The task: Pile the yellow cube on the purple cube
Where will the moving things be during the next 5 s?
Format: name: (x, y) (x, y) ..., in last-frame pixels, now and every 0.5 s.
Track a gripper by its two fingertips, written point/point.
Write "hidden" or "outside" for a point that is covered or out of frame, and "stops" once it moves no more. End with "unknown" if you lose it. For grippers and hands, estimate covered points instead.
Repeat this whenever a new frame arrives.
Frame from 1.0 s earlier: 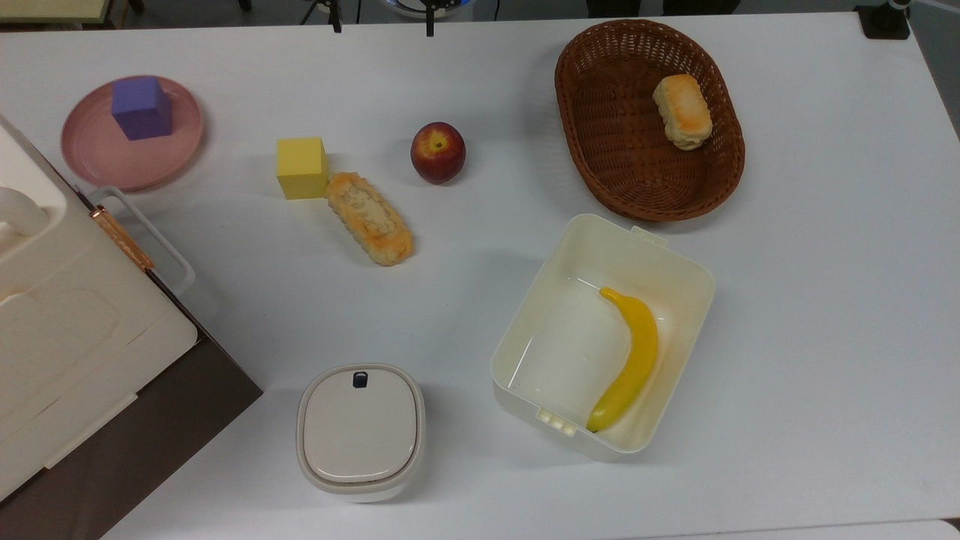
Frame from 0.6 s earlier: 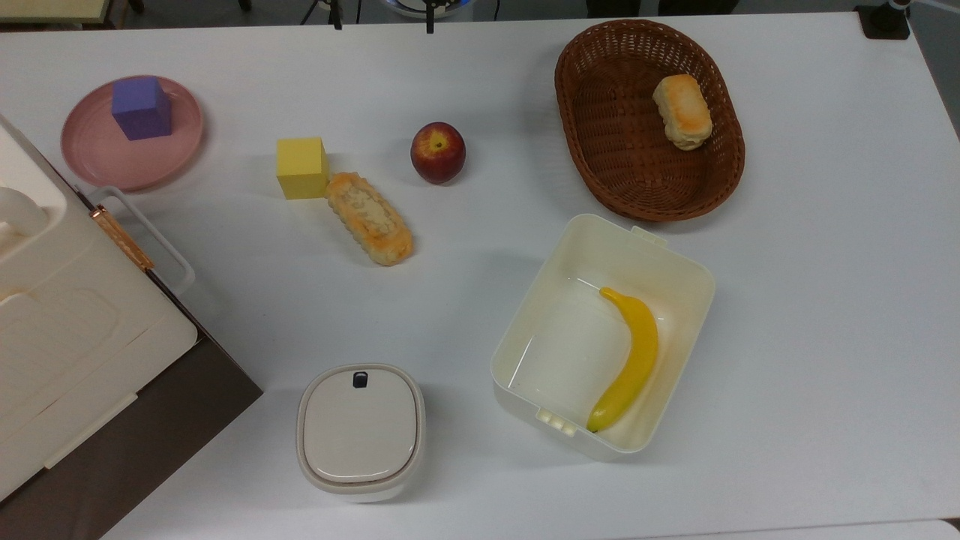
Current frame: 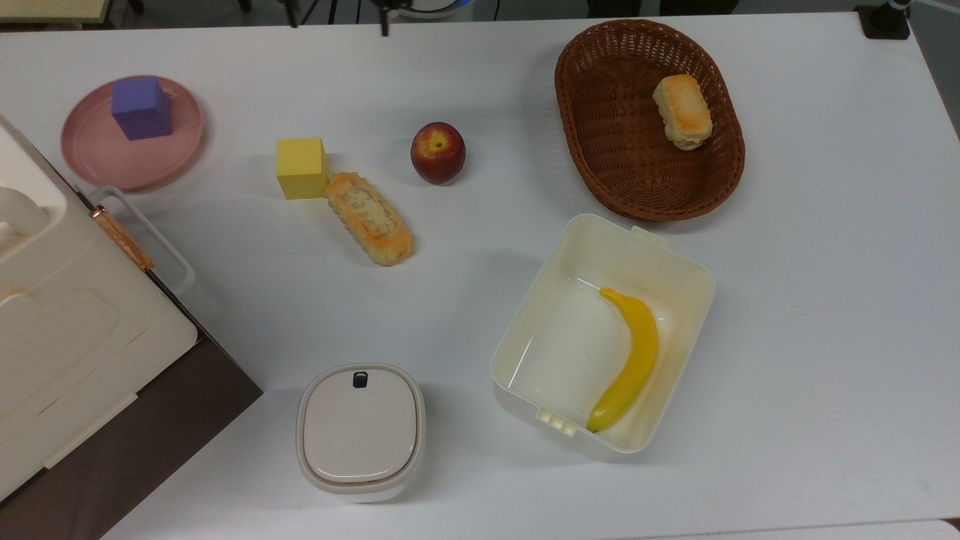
yellow cube: (302, 168) (302, 168) (302, 168) (301, 171) (299, 176) (295, 176) (294, 175) (292, 175) (275, 169) (197, 119) (143, 82)
gripper: (301, 20)/(382, 28) (245, 45)/(321, 49) (230, 121)/(298, 123) (249, 150)/(313, 150) (266, 167)/(317, 166) (253, 155)/(316, 152) (253, 152)/(316, 147) (256, 173)/(316, 172) (259, 168)/(298, 169) (177, 108)/(219, 111) (116, 74)/(157, 72)

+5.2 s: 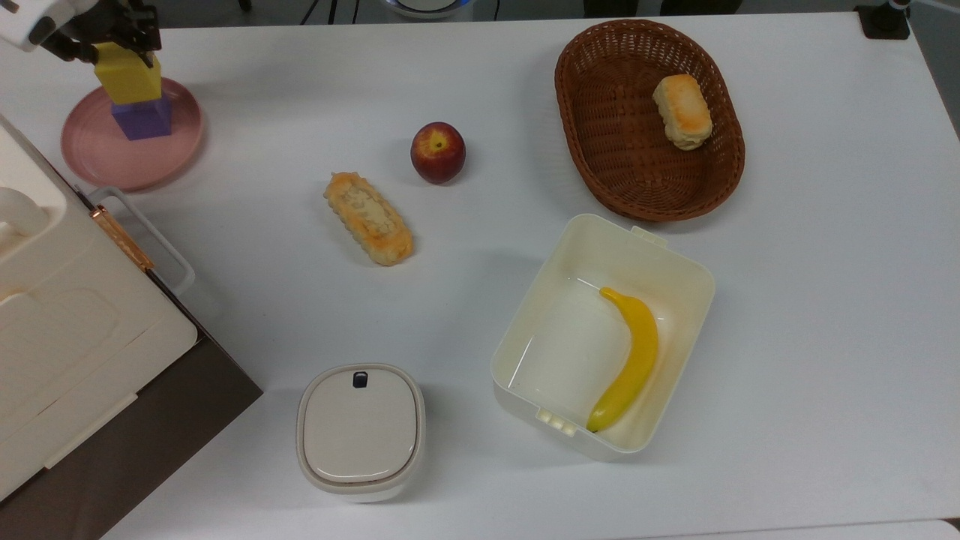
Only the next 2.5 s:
gripper: (107, 69)/(148, 65) (94, 74)/(138, 68) (75, 71)/(142, 63) (61, 33)/(134, 29) (166, 64)/(244, 70) (289, 77)/(369, 87)

